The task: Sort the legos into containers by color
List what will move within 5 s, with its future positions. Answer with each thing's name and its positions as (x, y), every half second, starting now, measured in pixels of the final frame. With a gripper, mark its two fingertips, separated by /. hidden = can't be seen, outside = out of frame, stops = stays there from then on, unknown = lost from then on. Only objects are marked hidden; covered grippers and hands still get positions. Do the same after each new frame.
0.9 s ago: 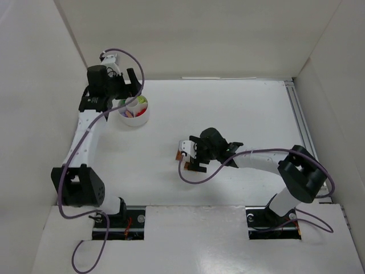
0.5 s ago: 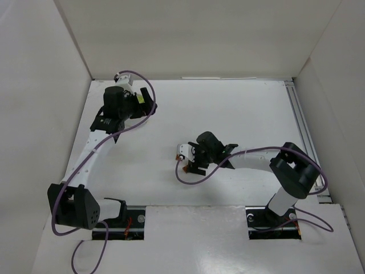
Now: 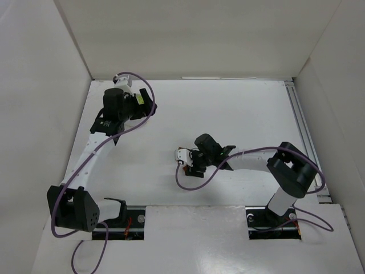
small brown lego brick: (186, 169) (186, 169) (187, 171) (188, 172) (189, 153) (190, 138) hidden (191, 126) (156, 106) (132, 102) hidden
robot's left gripper: (137, 108)/(156, 105) (139, 110)/(158, 107) (140, 111)/(159, 109) (143, 111)/(161, 110) (165, 125)/(177, 129) (186, 135)/(193, 139) (193, 136)/(194, 137) (188, 126)/(189, 126) (139, 97)/(141, 96) (130, 100)/(131, 99) (125, 104)/(138, 98)
robot's right gripper: (189, 175)/(188, 162) (187, 178)/(185, 160) (188, 181)/(188, 163) (190, 176)/(191, 170) (192, 156)/(193, 149) (191, 141)/(193, 134) (191, 139)/(194, 132) (191, 141)/(200, 122) (211, 128)/(225, 113) (214, 130)/(228, 116) (202, 139)/(213, 123)

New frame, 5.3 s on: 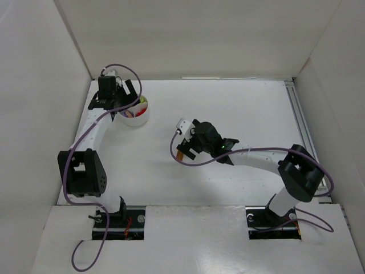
flat orange-brown lego plate: (180, 154) (180, 154) hidden hidden (192, 149) (194, 136) (196, 132) (197, 127) (165, 110) (136, 101) (132, 102)
robot's left gripper: (123, 106)/(139, 99) (122, 111)/(141, 103) (124, 110)/(143, 102) (127, 109)/(145, 102) (151, 116)/(165, 115) (186, 128)/(193, 130) (192, 129)/(195, 130) (194, 129)/(195, 129) (172, 107)/(173, 107) (132, 100)/(134, 99) (128, 103)/(130, 102)
robot's right gripper: (185, 148)/(195, 132) (175, 152)/(186, 138) (190, 160)/(200, 148) (192, 153)/(195, 148) (197, 150)/(199, 144) (197, 139)/(200, 132) (198, 134)/(201, 127) (197, 132)/(200, 126) (202, 132)/(213, 114) (222, 126)/(235, 111) (222, 129)/(235, 114)

